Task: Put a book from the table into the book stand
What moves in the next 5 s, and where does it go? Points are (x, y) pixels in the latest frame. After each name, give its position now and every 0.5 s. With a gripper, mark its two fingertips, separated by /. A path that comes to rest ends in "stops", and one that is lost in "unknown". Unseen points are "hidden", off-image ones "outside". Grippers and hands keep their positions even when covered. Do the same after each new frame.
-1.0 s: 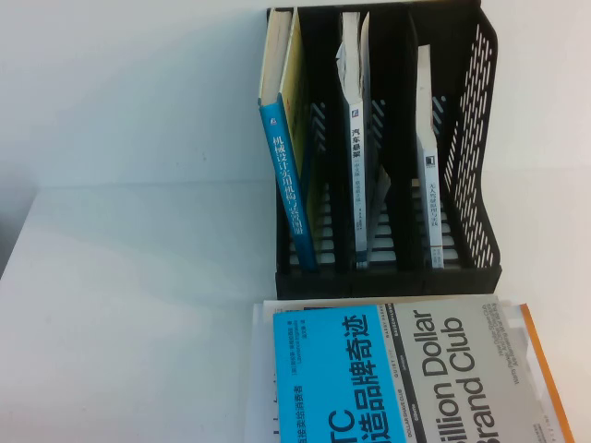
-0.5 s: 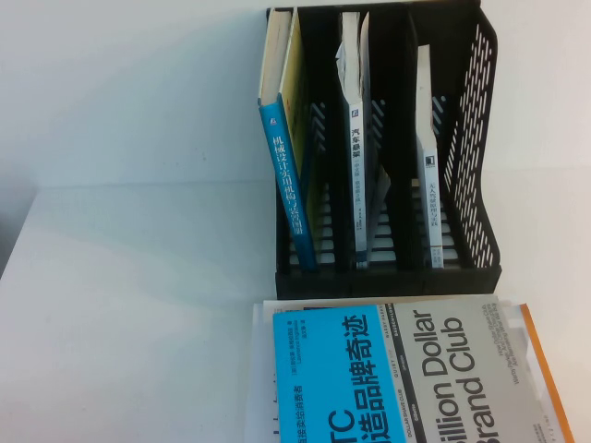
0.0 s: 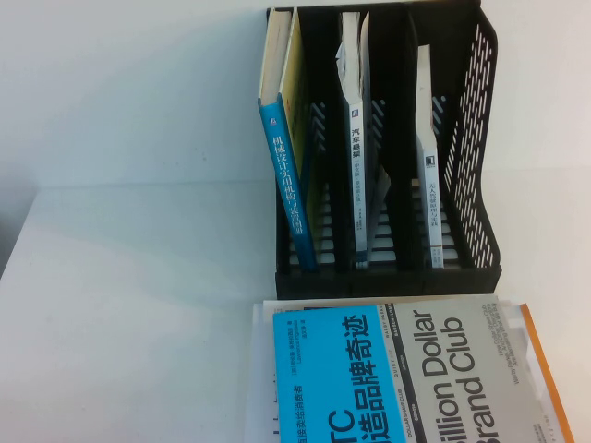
blue and gray book: (403, 378) (403, 378) (403, 378) (403, 378) (403, 378) (403, 378) (403, 378) (403, 378) (401, 378) (399, 378) (376, 379)
robot's left gripper: outside outside outside outside outside outside outside (86, 335)/(86, 335) (157, 369)/(157, 369) (165, 365)/(165, 365) (167, 370)/(167, 370)
robot's right gripper: outside outside outside outside outside outside outside outside (564, 361)/(564, 361) (524, 375)/(524, 375) (500, 380)/(500, 380)

